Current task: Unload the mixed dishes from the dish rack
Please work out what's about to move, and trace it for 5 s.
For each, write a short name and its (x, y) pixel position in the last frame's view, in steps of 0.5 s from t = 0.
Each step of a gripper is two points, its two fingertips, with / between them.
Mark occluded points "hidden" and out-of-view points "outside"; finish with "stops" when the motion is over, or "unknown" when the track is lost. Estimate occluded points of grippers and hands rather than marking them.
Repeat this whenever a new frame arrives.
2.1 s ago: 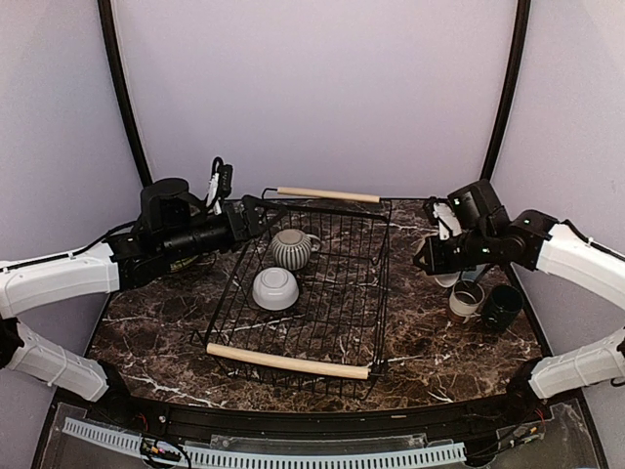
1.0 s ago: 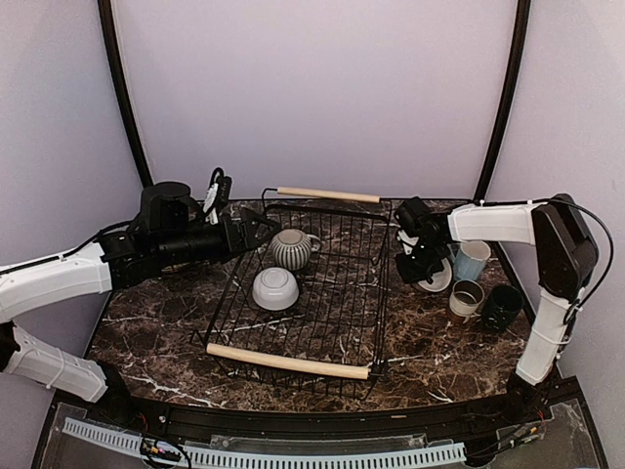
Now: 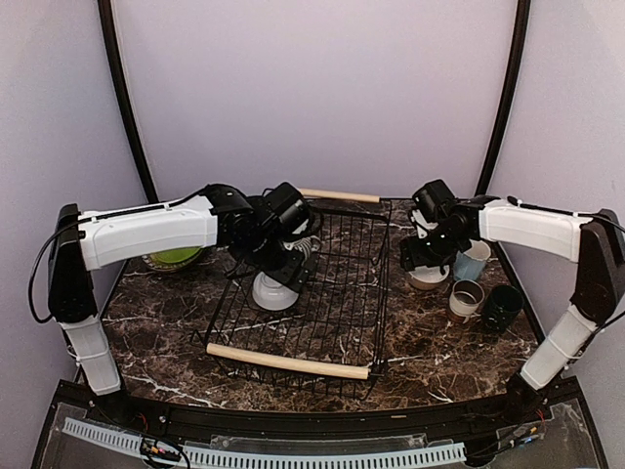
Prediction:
robot's left gripper: (271, 261)/(306, 282) (268, 272)/(296, 302) (295, 286)/(322, 306) (311, 296)/(343, 312) (264, 275)/(300, 274) (266, 274)/(303, 271) (293, 284)/(324, 283) (331, 308)/(360, 307) (285, 274)/(323, 279) (264, 271)/(290, 288) (280, 278)/(303, 296)
robot's right gripper: (403, 264)/(430, 260) (403, 266)/(435, 262) (404, 266)/(436, 261) (405, 268)/(438, 264) (403, 270)/(436, 265) (402, 275)/(435, 270) stops

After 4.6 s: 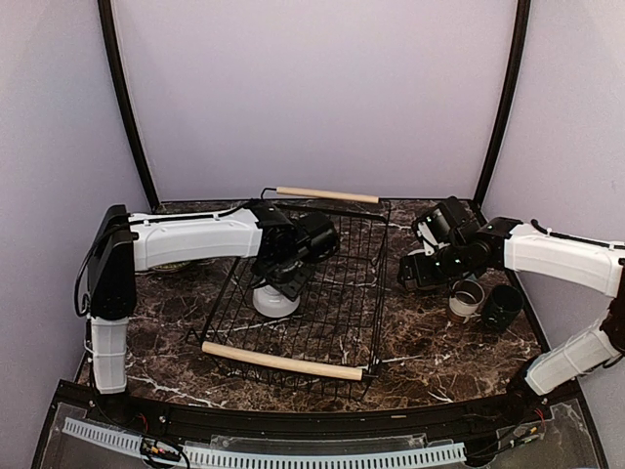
white bowl: (276, 296) (276, 296) (272, 295) (270, 294) (270, 294) (270, 294) (272, 292) (272, 289) (272, 281) (277, 265) (295, 255)
robot's left gripper: (269, 272)/(292, 289) (280, 282)/(303, 301) (275, 281)/(300, 305) (269, 278)/(295, 303) (270, 277)/(300, 305) (262, 282)/(288, 312) (263, 278)/(287, 309) (265, 278)/(281, 301) (272, 271)/(287, 292) (274, 252)/(294, 272) (265, 235)/(290, 241)
robot's right gripper: (399, 279)/(433, 273) (399, 279)/(433, 273) (400, 280)/(433, 274) (400, 281)/(433, 275) (400, 281)/(433, 275) (400, 284)/(434, 278) (399, 284)/(433, 278) (399, 285)/(432, 279) (397, 283)/(431, 277) (397, 282)/(431, 276) (400, 256)/(433, 254)

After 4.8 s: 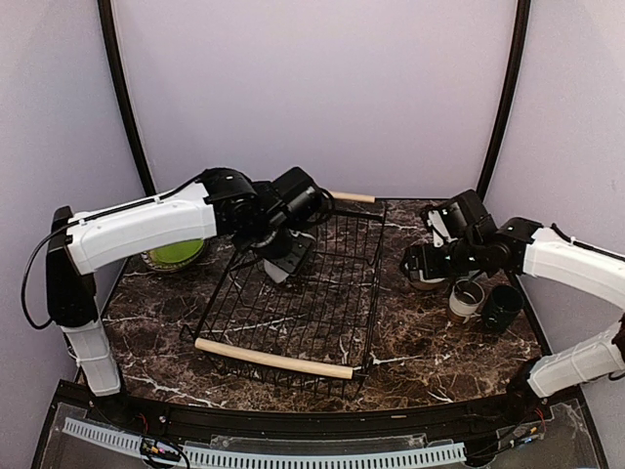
white bowl: (287, 258) (312, 249) (336, 245) (357, 248) (398, 238) (444, 246) (435, 249) (427, 252) (426, 261) stops
robot's left gripper: (276, 245)/(302, 260) (287, 240)/(300, 230) (321, 247)/(324, 236) (331, 254)/(339, 245) (308, 246)/(328, 240) (297, 252)/(321, 247) (291, 254)/(318, 250) (290, 255)/(317, 252) (289, 257)/(316, 254) (280, 245)/(314, 251) (286, 241)/(319, 259)
robot's right gripper: (401, 267)/(436, 263) (378, 247)/(402, 248) (353, 254)/(370, 257) (359, 255)/(361, 255) (416, 225)/(417, 226) (463, 253)/(465, 253) (452, 257)/(454, 258) (443, 261)/(445, 262) (439, 265)/(448, 270) (435, 245)/(459, 258) (434, 239)/(464, 251)

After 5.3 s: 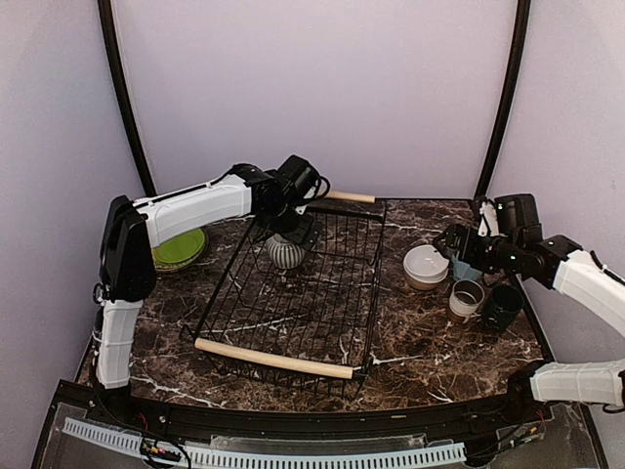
striped mug: (287, 249) (298, 252) (333, 263) (332, 264) hidden hidden hidden hidden (316, 254) (321, 250) (318, 239)
robot's left gripper: (279, 225)/(313, 242) (287, 236)/(313, 251) (291, 278)/(315, 298) (306, 257)/(345, 264) (303, 259)/(343, 257) (313, 271)/(353, 267) (311, 276)/(350, 272) (298, 282)/(319, 285) (304, 278)/(323, 281) (313, 275)/(318, 276) (303, 262)/(308, 263)

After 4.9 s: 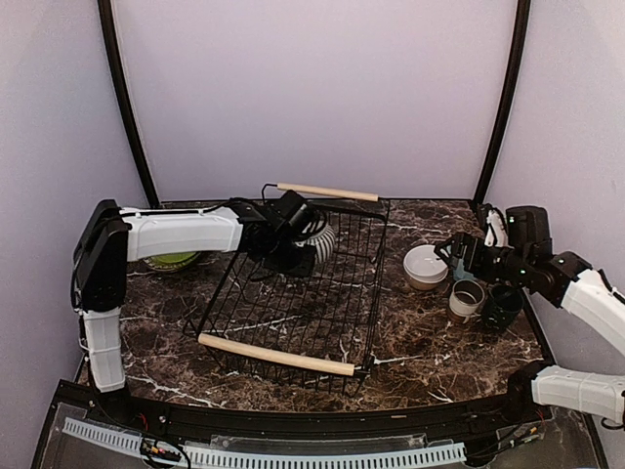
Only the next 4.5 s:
striped mug: (315, 243) (338, 213) (368, 209) (394, 218) (418, 241) (427, 286) (436, 331) (436, 336) stops
robot's left gripper: (303, 267)/(309, 269) (332, 246)/(336, 245) (367, 250)/(368, 248) (381, 266)/(382, 264) (362, 266)/(376, 267) (293, 203)/(322, 215) (226, 186)/(259, 195) (195, 181)/(229, 185) (139, 165)/(170, 164) (92, 154)/(116, 144)
robot's right gripper: (436, 249)/(464, 261) (404, 227)/(414, 236) (375, 221)/(376, 228) (384, 224)/(384, 224) (430, 218)/(431, 218) (430, 301)/(433, 301) (420, 333)/(423, 333) (408, 334)/(427, 333) (436, 212)/(472, 210) (496, 133)/(520, 129)

